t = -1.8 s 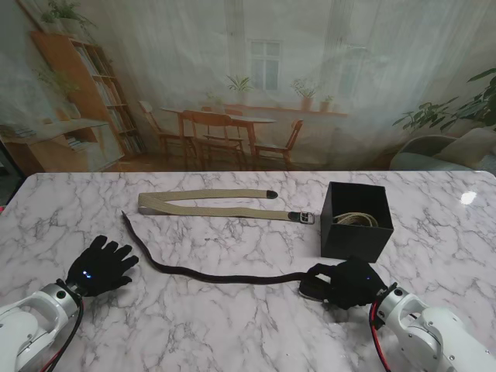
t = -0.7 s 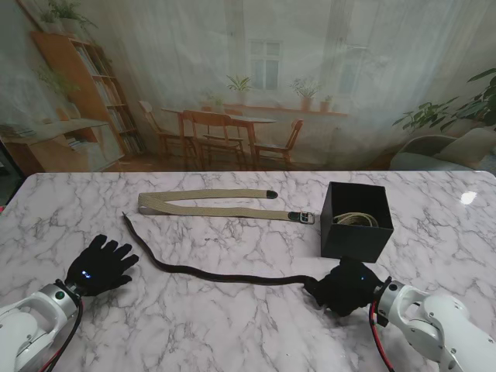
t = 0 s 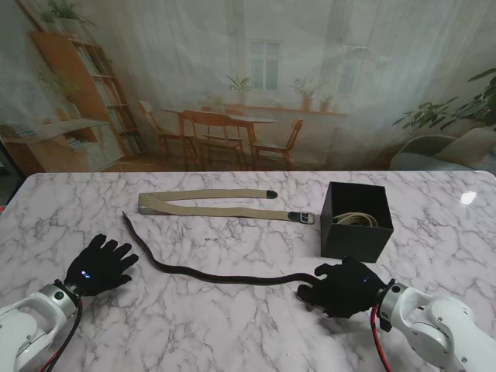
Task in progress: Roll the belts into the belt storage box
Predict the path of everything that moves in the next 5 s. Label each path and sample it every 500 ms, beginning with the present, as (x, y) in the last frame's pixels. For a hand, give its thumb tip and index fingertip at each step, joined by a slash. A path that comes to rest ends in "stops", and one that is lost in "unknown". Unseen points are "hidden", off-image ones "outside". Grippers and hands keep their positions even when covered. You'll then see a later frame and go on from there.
black belt: (242, 279) (243, 277) (245, 275) (252, 270) (257, 268) (259, 267) (259, 267) (263, 272) (267, 277) (268, 276) (269, 268)
right hand: (305, 295)/(316, 271) (309, 293)/(311, 276) (315, 292)/(308, 281) (324, 299)/(316, 286) (327, 300)/(319, 289) (329, 301)/(321, 290) (329, 303)/(321, 289) (327, 304)/(324, 279) (322, 300)/(320, 280) (317, 292)/(308, 278) (313, 285)/(303, 273)

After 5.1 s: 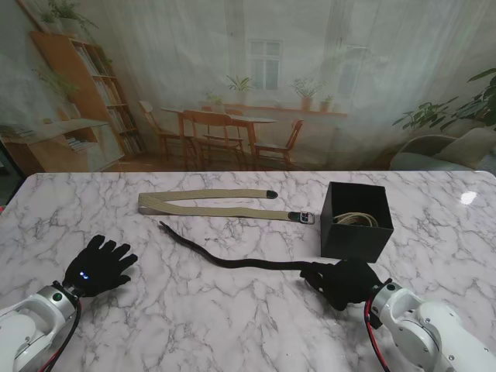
black belt: (270, 267) (275, 265) (279, 265) (284, 264) (282, 262) (282, 264) (284, 270) (286, 272) (288, 271) (290, 271) (294, 273)
right hand: (312, 284)/(302, 273) (317, 296)/(313, 278) (322, 299)/(317, 288) (327, 299)/(320, 291) (325, 303)/(319, 282) (320, 308)/(315, 284) (320, 305)/(317, 272) (317, 301)/(314, 272) (314, 297)/(307, 277) (311, 293)/(300, 283) (311, 295)/(305, 281)

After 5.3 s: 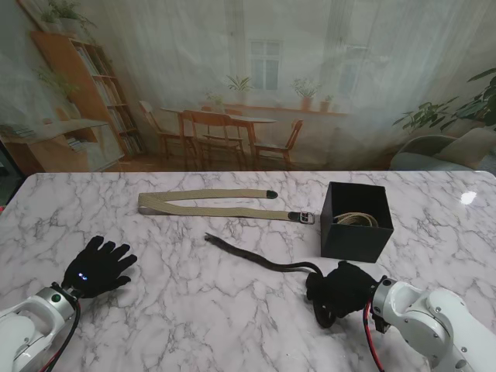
black belt: (296, 275) (298, 274) (299, 274) (300, 276) (301, 281) (302, 285) (307, 278) stops
right hand: (312, 297)/(309, 280) (319, 296)/(309, 288) (317, 296)/(311, 284) (316, 296)/(313, 276) (315, 298)/(314, 269) (315, 294)/(311, 280) (310, 288)/(298, 274) (308, 291)/(308, 276) (305, 293)/(318, 278) (303, 291)/(318, 273) (306, 289)/(313, 275)

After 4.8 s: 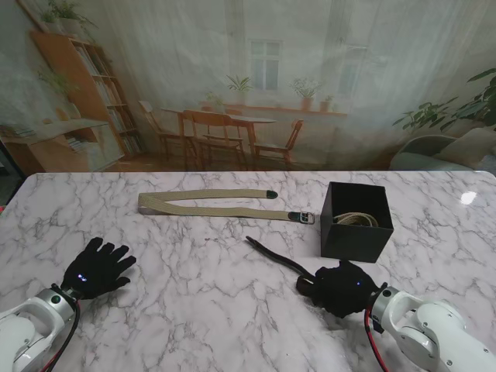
black belt: (304, 279) (306, 274) (309, 279) (313, 284) (318, 289) (318, 293) (315, 298) (313, 301) (312, 301) stops
right hand: (304, 289)/(317, 274) (309, 288)/(306, 275) (306, 293)/(302, 278) (306, 295)/(303, 278) (309, 295)/(309, 277) (308, 297)/(311, 278) (310, 300)/(312, 276) (314, 301)/(315, 272) (316, 297)/(312, 279) stops

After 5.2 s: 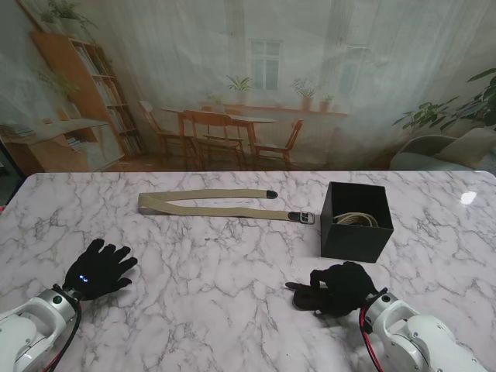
black belt: (312, 297) (312, 295) (319, 281) (338, 255) (357, 229) (363, 207) (370, 195) (360, 202) (354, 208) (350, 212) (349, 212)
right hand: (316, 295)/(313, 281) (317, 293)/(314, 277) (325, 280)/(321, 263) (342, 255)/(336, 238) (360, 229)/(351, 211) (365, 208)/(356, 192) (370, 195)/(361, 177) (362, 202)/(352, 183) (360, 206)/(349, 182) (361, 206)/(351, 176) (376, 202)/(354, 177)

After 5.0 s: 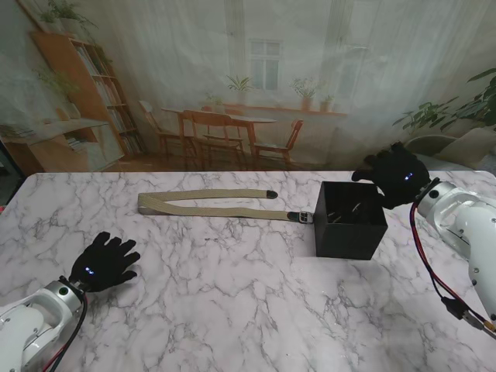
khaki belt: (219, 205) (219, 205) (219, 205) (219, 205) (219, 205) (219, 205) (217, 207) (213, 208) (211, 210) (211, 215) (212, 222)
left hand: (135, 274)/(139, 256) (151, 247)/(154, 230) (151, 232)/(153, 211) (144, 226)/(148, 199) (143, 220)/(151, 187) (146, 216)/(153, 191) (146, 219)/(152, 201) (141, 224)/(147, 208) (139, 228)/(147, 213) (140, 235)/(149, 223) (143, 244)/(153, 232)
right hand: (376, 202)/(354, 177) (362, 215)/(345, 185) (339, 233)/(333, 206) (336, 242)/(333, 217) (348, 243)/(343, 219) (352, 243)/(349, 219) (354, 245)/(352, 221) (355, 245)/(353, 221) (354, 245)/(352, 221) (343, 249)/(342, 225) (326, 255)/(326, 231)

